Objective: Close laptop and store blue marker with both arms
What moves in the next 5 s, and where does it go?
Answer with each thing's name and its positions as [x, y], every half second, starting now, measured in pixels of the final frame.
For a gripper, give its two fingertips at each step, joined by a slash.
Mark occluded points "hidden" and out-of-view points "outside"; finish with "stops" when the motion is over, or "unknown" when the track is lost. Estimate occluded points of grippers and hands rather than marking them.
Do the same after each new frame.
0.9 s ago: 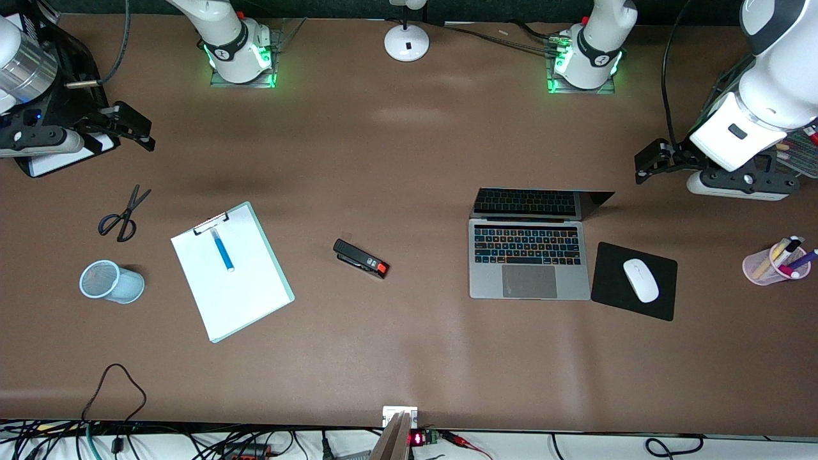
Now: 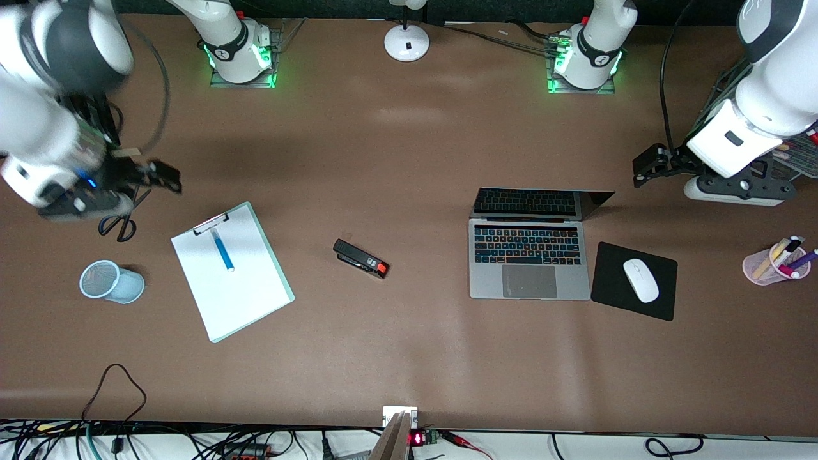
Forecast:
blue marker: [222, 249] [222, 249] [222, 249] [222, 249] [219, 250] [202, 252] [164, 253] [100, 251] [94, 267] [93, 275] [98, 279]
robot's left gripper: [636, 184]/[686, 188] [642, 188]/[659, 190] [618, 158]/[619, 158] [557, 159]/[558, 159] [531, 172]/[531, 172] [534, 194]/[535, 195] [529, 226]/[530, 226] [531, 254]/[531, 254] [525, 272]/[526, 272] [520, 278]/[521, 278] [517, 283]/[517, 283]
robot's right gripper: [133, 195]/[176, 190] [178, 252]/[206, 242] [200, 266]/[221, 256] [216, 270]/[234, 260] [221, 273]/[236, 264] [225, 272]/[231, 269] [187, 272]/[194, 268] [134, 266]/[142, 261] [94, 273]/[101, 266] [86, 280]/[92, 273] [94, 290]/[100, 284]

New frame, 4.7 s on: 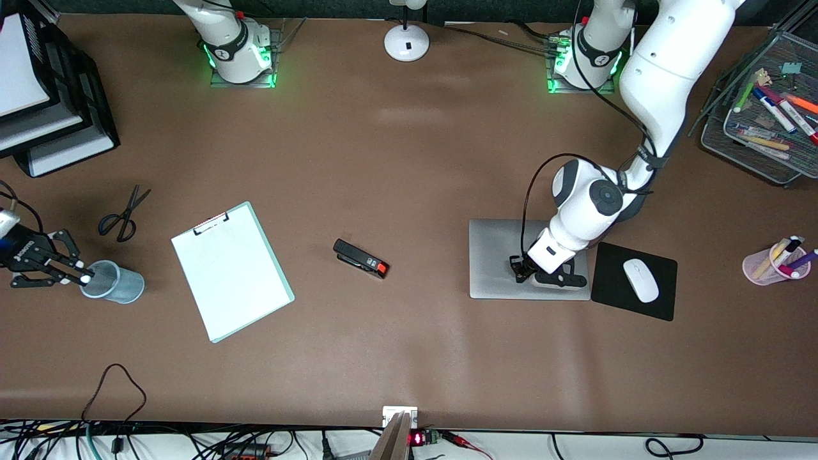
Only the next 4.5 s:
blue marker: [92, 279] [102, 280] [112, 281] stops
robot's left gripper: [517, 281]/[518, 281] [518, 284]/[518, 284] [535, 276]/[535, 276] [567, 238]/[567, 238] [580, 201]/[598, 205] [589, 173]/[635, 181] [635, 172]/[683, 179] [648, 169]/[697, 176] stops
robot's right gripper: [90, 284]/[95, 277] [99, 293]/[104, 286] [88, 303]/[109, 276] [83, 302]/[109, 269] [90, 279]/[124, 253] [115, 219]/[157, 209] [100, 169]/[149, 167] [99, 147]/[148, 145] stops

